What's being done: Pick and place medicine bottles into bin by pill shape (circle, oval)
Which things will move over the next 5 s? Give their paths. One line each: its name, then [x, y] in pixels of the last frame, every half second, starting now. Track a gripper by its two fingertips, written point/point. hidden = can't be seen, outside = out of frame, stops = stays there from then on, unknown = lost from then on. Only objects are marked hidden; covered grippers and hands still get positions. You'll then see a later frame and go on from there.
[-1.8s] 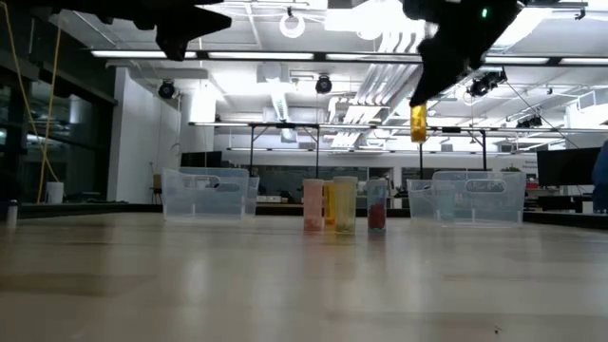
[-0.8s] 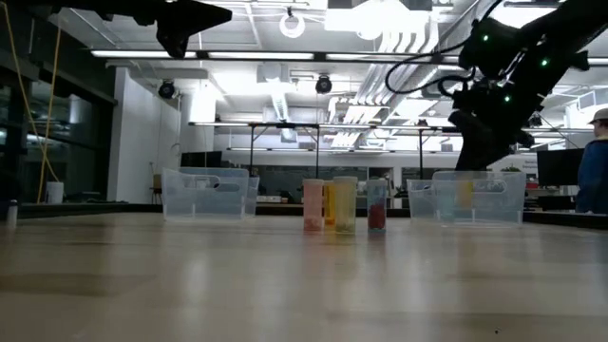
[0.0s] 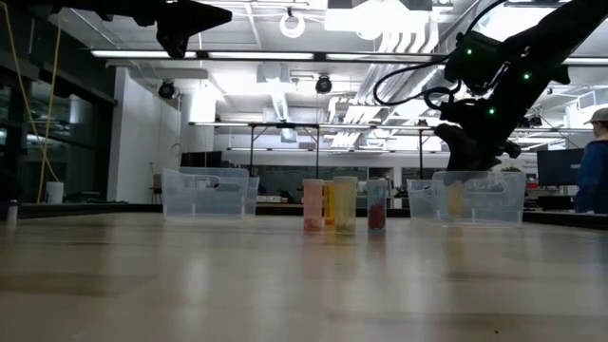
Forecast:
robot's right gripper: [447, 185]/[454, 185] [444, 185]/[456, 186] [420, 129]/[428, 135] [394, 64]/[391, 78] [393, 66]/[391, 81] [379, 84]/[382, 98] [336, 135]/[350, 140] [322, 179]/[337, 180] [324, 190]/[339, 190] [326, 191]/[339, 191] [327, 186]/[337, 186]

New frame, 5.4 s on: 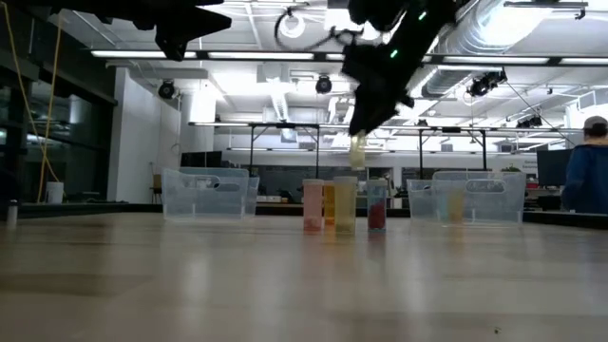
pale yellow pill bottle: [357, 151] [431, 127] [468, 162] [466, 178] [463, 193] [463, 199] [464, 202] stops
robot's right gripper: [351, 136]/[358, 137] [427, 110]/[434, 113] [461, 148]/[471, 147] [450, 168]/[461, 166] [454, 185]/[465, 184] [454, 188]/[465, 187] [456, 189]/[467, 189] [452, 188]/[468, 187] [429, 125]/[443, 129] [394, 53]/[395, 70] [395, 49]/[394, 65]

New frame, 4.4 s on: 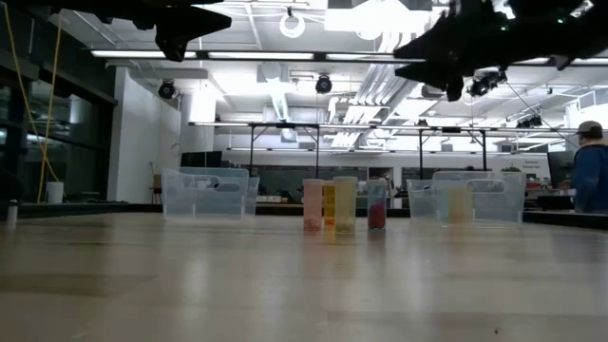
wide orange pill bottle: [335, 203] [335, 203] [335, 203] [335, 203] [335, 203] [335, 203] [335, 203] [335, 203] [335, 203] [334, 202] [301, 161]
robot's left gripper: [233, 22]/[227, 2] [233, 22]/[228, 2] [233, 24]/[228, 4] [249, 26]/[246, 7] [283, 65]/[286, 52] [237, 22]/[236, 5] [229, 30]/[228, 11] [229, 30]/[228, 10] [229, 30]/[228, 10] [229, 30]/[228, 10] outside
robot's right gripper: [392, 58]/[394, 74] [395, 49]/[394, 65] [395, 49]/[394, 66] [395, 51]/[395, 68] [385, 82]/[388, 97] [343, 125]/[354, 129] [324, 166]/[342, 167] [331, 181]/[349, 181] [325, 194]/[343, 194] [319, 189]/[334, 191] [290, 147]/[301, 150]

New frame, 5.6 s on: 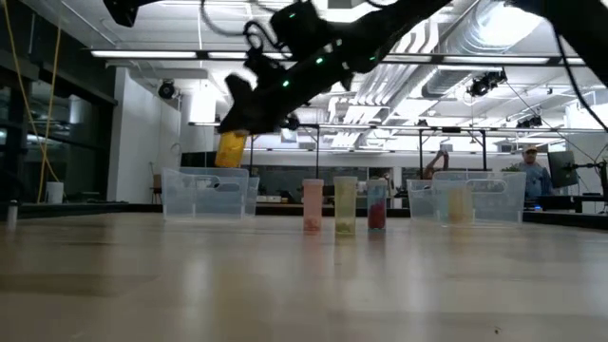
wide orange pill bottle: [231, 147] [230, 183] [231, 194] stops
robot's left gripper: outside outside outside outside outside outside [219, 21]/[213, 3] [218, 20]/[213, 1] [217, 15]/outside stops
robot's right gripper: [222, 130]/[235, 133] [215, 173]/[229, 173] [219, 179]/[234, 180] [214, 176]/[233, 176] [262, 114]/[277, 115] [342, 40]/[346, 58] [353, 29]/[355, 48] [362, 54]/[363, 71] [376, 137]/[382, 146] [370, 171]/[373, 177] [372, 172]/[374, 178]

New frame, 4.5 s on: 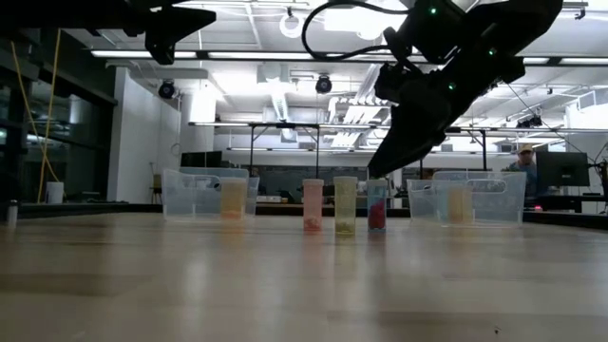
robot's left gripper: [217, 16]/outside [217, 16]/outside [217, 16]/outside [217, 16]/outside [217, 18]/outside [217, 18]/outside [217, 17]/outside [217, 18]/outside [217, 18]/outside [217, 19]/outside [217, 28]/[213, 11]
robot's right gripper: [370, 171]/[373, 177] [372, 172]/[374, 178] [380, 177]/[379, 181] [378, 180]/[378, 182] [370, 180]/[370, 181] [375, 185]/[376, 185] [375, 195]/[376, 195] [373, 194]/[374, 194] [373, 194]/[374, 194] [369, 180]/[369, 180] [360, 170]/[360, 170]

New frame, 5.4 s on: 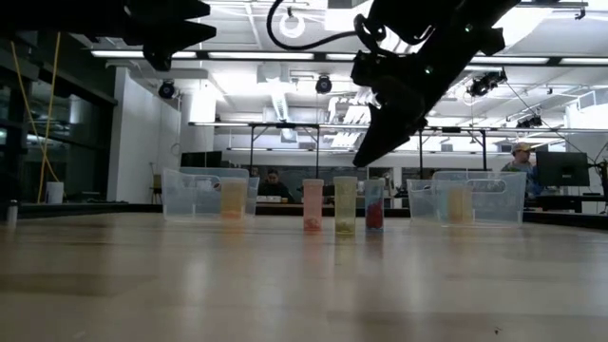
blue bottle with red pills: [374, 205] [374, 205] [375, 205] [375, 205] [376, 205] [369, 186] [357, 153] [328, 118] [295, 103] [268, 130] [253, 152]
robot's left gripper: [217, 31]/[213, 13] [217, 31]/[213, 13] [217, 31]/[213, 13] [217, 31]/[213, 13] [217, 31]/[213, 13] [217, 31]/[213, 13] [217, 35]/[214, 17] [216, 34]/[215, 16] [217, 21]/outside [217, 16]/outside [217, 14]/outside
robot's right gripper: [356, 165]/[359, 166] [365, 175]/[369, 175] [371, 191]/[375, 191] [367, 191]/[371, 191] [368, 191]/[370, 191] [364, 172]/[363, 172] [358, 138]/[359, 139] [321, 95]/[323, 97] [302, 82]/[306, 85] [254, 119]/[259, 119] [246, 153]/[252, 154]

